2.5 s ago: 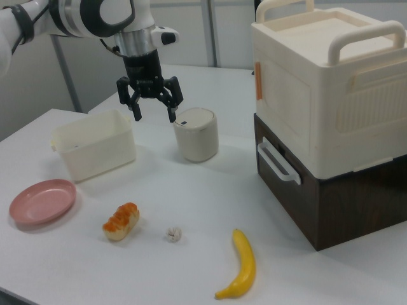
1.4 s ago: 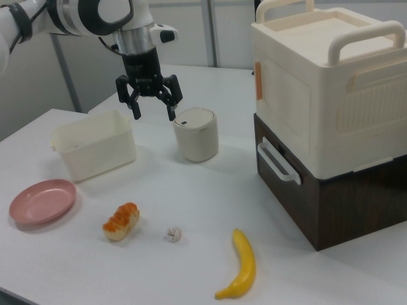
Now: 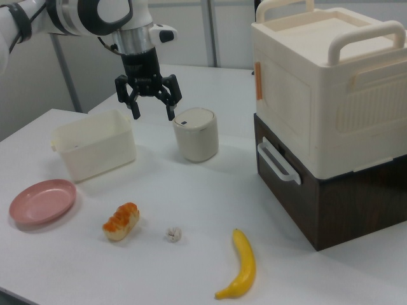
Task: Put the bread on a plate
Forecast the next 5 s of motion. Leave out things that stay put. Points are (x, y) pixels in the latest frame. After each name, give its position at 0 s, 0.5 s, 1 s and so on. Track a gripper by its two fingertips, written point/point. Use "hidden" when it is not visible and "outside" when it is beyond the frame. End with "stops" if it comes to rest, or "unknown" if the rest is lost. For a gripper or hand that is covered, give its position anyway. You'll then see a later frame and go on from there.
gripper: (171, 119)/(140, 119) (171, 119)/(139, 119) (171, 119)/(139, 119) (170, 122)/(138, 121) (154, 135)/(121, 134) (144, 151)/(110, 150) (142, 162)/(108, 162) (132, 169)/(101, 168) (123, 184)/(93, 183) (126, 197)/(96, 195) (126, 209)/(96, 206)

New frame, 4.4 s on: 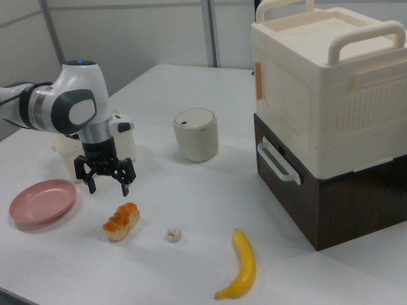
bread roll: (121, 221) (121, 221) (121, 221) (121, 221) (123, 221) (124, 221) (124, 211) (122, 188) (115, 171) (94, 162) (62, 160)
gripper: (126, 195)/(96, 193) (126, 206)/(96, 204) (133, 218)/(103, 215) (136, 218)/(106, 216) (137, 225)/(108, 223) (134, 229)/(120, 229) (131, 225)/(124, 224) (127, 192)/(122, 191) (127, 174)/(122, 174) (102, 170)/(97, 170) (68, 168)/(63, 169)

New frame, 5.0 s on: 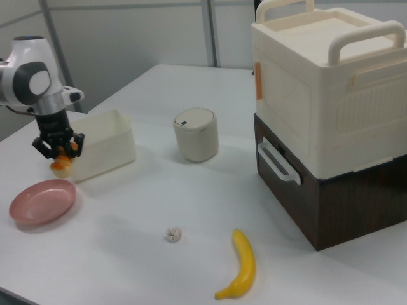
bread roll: (64, 159) (39, 160) (31, 167) (36, 176) (40, 183) (33, 196) (28, 204) stops
gripper: (72, 168)/(67, 169) (41, 166)/(36, 167) (36, 174)/(30, 175) (43, 188)/(37, 189) (45, 192)/(40, 193) (53, 190)/(28, 193) (54, 187)/(23, 191) (58, 168)/(28, 172) (78, 137)/(49, 140) (115, 134)/(88, 134) (151, 139)/(124, 138)

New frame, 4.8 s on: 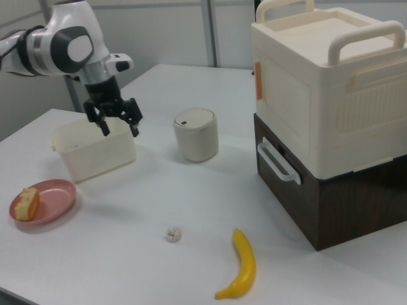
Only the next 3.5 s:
gripper: (135, 136)/(108, 135) (159, 136)/(132, 135) (158, 120)/(129, 118) (170, 123)/(140, 121) (159, 119)/(129, 117) (153, 118)/(125, 115) (152, 120)/(124, 115) (148, 125)/(119, 120)

